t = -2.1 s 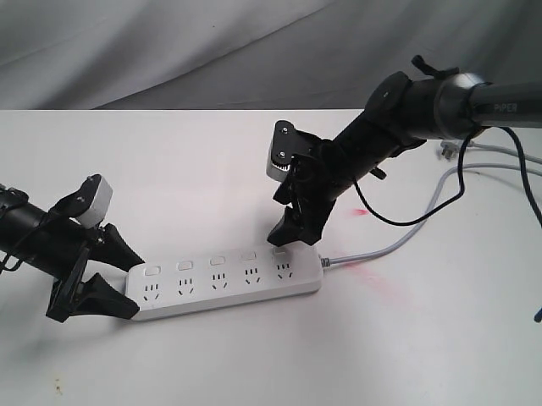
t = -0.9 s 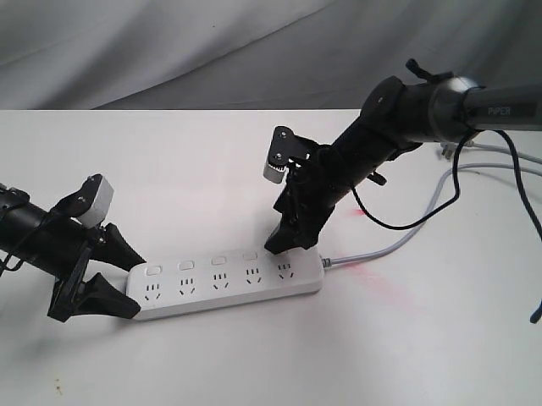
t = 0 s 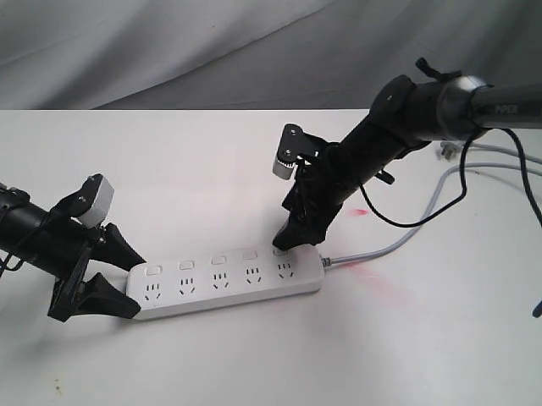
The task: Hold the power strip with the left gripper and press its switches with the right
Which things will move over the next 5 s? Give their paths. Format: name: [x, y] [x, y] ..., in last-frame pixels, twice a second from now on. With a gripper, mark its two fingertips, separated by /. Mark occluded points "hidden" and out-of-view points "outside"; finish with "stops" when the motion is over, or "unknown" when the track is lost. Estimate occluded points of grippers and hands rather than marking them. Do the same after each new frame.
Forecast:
robot's right gripper: [278, 252]/[285, 217] [266, 177]/[278, 137] [270, 52]/[297, 16] outside outside outside outside outside outside outside outside

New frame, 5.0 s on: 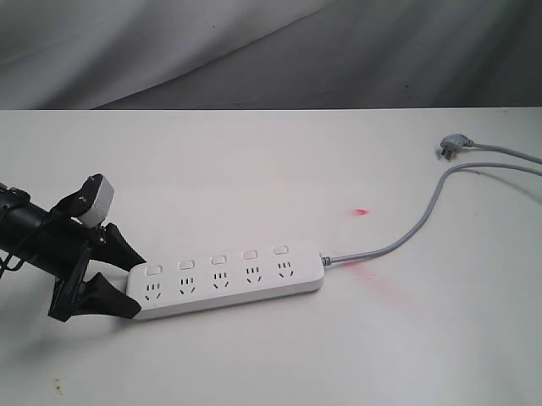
robot's left gripper: [124, 261]/[123, 302] [124, 261]/[123, 302] [127, 251]/[128, 305] [87, 92]/[105, 139] outside outside stops

